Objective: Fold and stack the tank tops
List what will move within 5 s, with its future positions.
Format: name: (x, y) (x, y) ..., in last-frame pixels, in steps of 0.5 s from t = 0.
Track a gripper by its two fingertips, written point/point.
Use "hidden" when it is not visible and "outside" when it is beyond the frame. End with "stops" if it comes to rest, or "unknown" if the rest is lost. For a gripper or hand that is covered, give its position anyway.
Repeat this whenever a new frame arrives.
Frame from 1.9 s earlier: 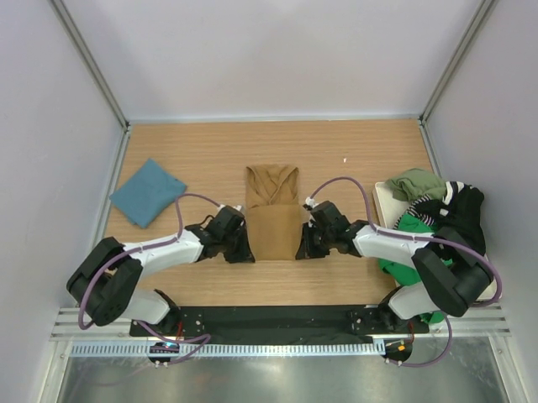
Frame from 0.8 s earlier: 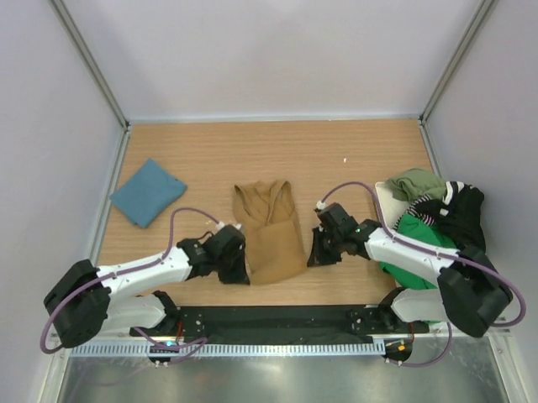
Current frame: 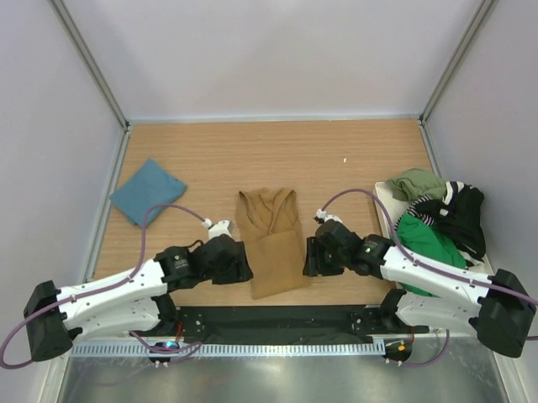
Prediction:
tan tank top: (272, 243) (272, 243) (272, 243) (273, 242) (274, 240) (275, 237) (275, 226) (275, 217) (275, 215) (275, 215) (276, 219)
robot's left gripper: (235, 276)/(252, 274) (233, 251)/(248, 248) (240, 251)/(250, 249) (243, 250)/(249, 249) (247, 248)/(247, 248) (249, 237)/(249, 237) (248, 232)/(248, 231) (241, 217)/(252, 215) (240, 252)/(255, 250) (247, 259)/(257, 257) (253, 264)/(253, 264)
robot's right gripper: (304, 272)/(317, 271) (296, 235)/(307, 235) (290, 236)/(296, 236) (291, 232)/(291, 232) (293, 228)/(293, 228) (299, 226)/(299, 226) (303, 226)/(303, 226) (299, 211)/(310, 212) (297, 253)/(309, 252) (296, 262)/(303, 261) (298, 265)/(298, 265)

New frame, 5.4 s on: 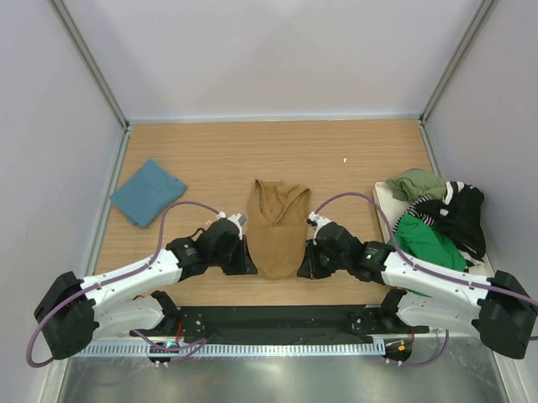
tan tank top: (278, 229) (281, 229) (282, 227) (283, 224) (284, 219) (285, 209) (285, 201) (285, 199) (285, 199) (285, 197) (284, 194)
robot's left gripper: (256, 270)/(256, 270) (261, 254)/(261, 254) (263, 245)/(263, 245) (260, 235)/(260, 235) (256, 219)/(256, 219) (253, 201)/(254, 200) (252, 186)/(256, 183) (240, 184)/(258, 172) (249, 200)/(271, 190) (262, 194)/(272, 188) (267, 187)/(268, 186)
robot's right gripper: (299, 273)/(299, 273) (308, 251)/(308, 251) (312, 238)/(312, 238) (313, 218)/(313, 218) (306, 200)/(306, 200) (299, 180)/(299, 180) (296, 170)/(297, 171) (297, 170)/(312, 173) (302, 177)/(323, 182) (298, 187)/(307, 189) (297, 183)/(297, 184)

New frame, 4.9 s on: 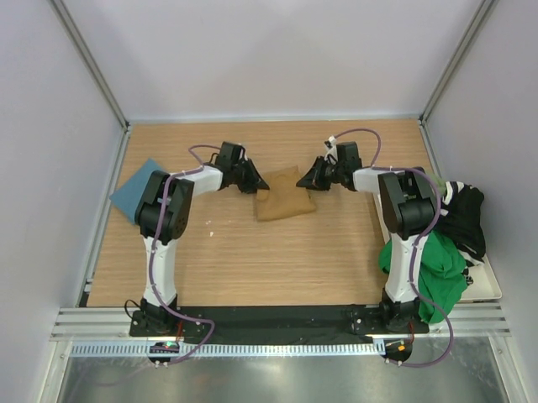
tan tank top: (284, 195) (282, 191) (282, 191) (282, 191) (282, 191) (282, 191) (289, 197) (301, 204) stops
folded blue tank top: (148, 192) (148, 192) (148, 192) (148, 192) (149, 190) (173, 190) (206, 198) (228, 205) stops
robot's left gripper: (267, 189)/(269, 188) (268, 184)/(269, 183) (252, 189)/(266, 178) (175, 187)/(191, 176) (165, 186)/(178, 179) (189, 193)/(190, 193) (240, 207)/(241, 207) (242, 218)/(260, 219) (260, 198)/(286, 199) (270, 205)/(289, 202) (287, 200)/(289, 200)
robot's right gripper: (298, 185)/(298, 186) (298, 187)/(299, 187) (295, 180)/(302, 189) (299, 183)/(306, 190) (299, 184)/(306, 190) (299, 185)/(305, 190) (303, 195)/(303, 195) (326, 208)/(326, 208) (324, 201)/(337, 210) (322, 202)/(330, 208) (321, 204)/(321, 205)

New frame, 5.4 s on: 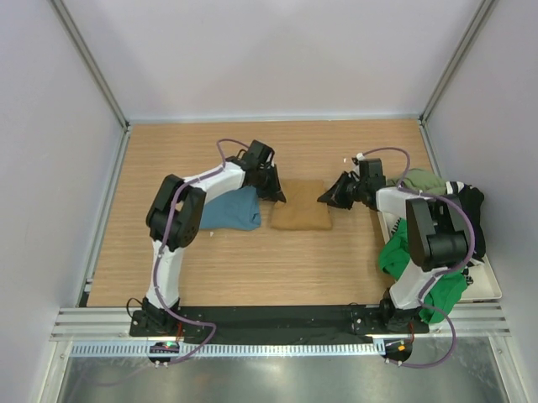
tan tank top: (300, 205) (272, 185) (248, 188) (228, 199) (226, 202) (227, 204) (228, 204) (228, 205) (228, 205) (229, 207) (233, 203)
robot's left gripper: (285, 201)/(285, 200) (261, 177)/(262, 177) (216, 189)/(216, 189) (204, 192)/(205, 192) (208, 203)/(208, 202) (196, 194)/(207, 187) (205, 200)/(209, 197) (215, 223)/(217, 221) (209, 193)/(212, 190) (213, 186)/(215, 183) (204, 173)/(215, 164)
robot's right gripper: (319, 201)/(319, 201) (296, 179)/(296, 180) (258, 184)/(258, 184) (245, 193)/(245, 193) (248, 200)/(248, 200) (247, 198)/(259, 201) (232, 200)/(233, 200) (238, 221)/(238, 221) (229, 200)/(229, 200) (232, 191)/(232, 191) (236, 171)/(253, 176)

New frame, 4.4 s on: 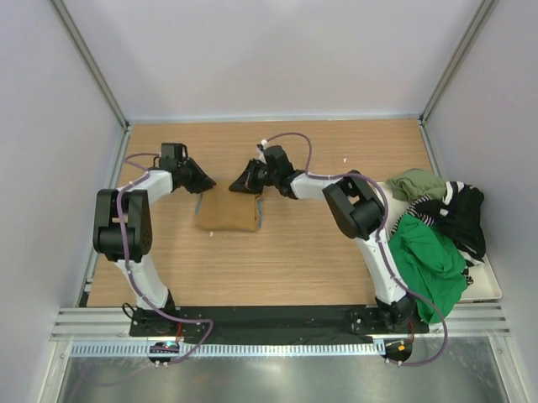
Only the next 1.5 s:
robot's left gripper: (213, 185)/(215, 183) (206, 175)/(214, 167) (200, 197)/(221, 188) (188, 226)/(211, 221)
robot's right gripper: (230, 189)/(231, 189) (233, 174)/(248, 180) (289, 191)/(314, 190) (326, 218)/(352, 220)

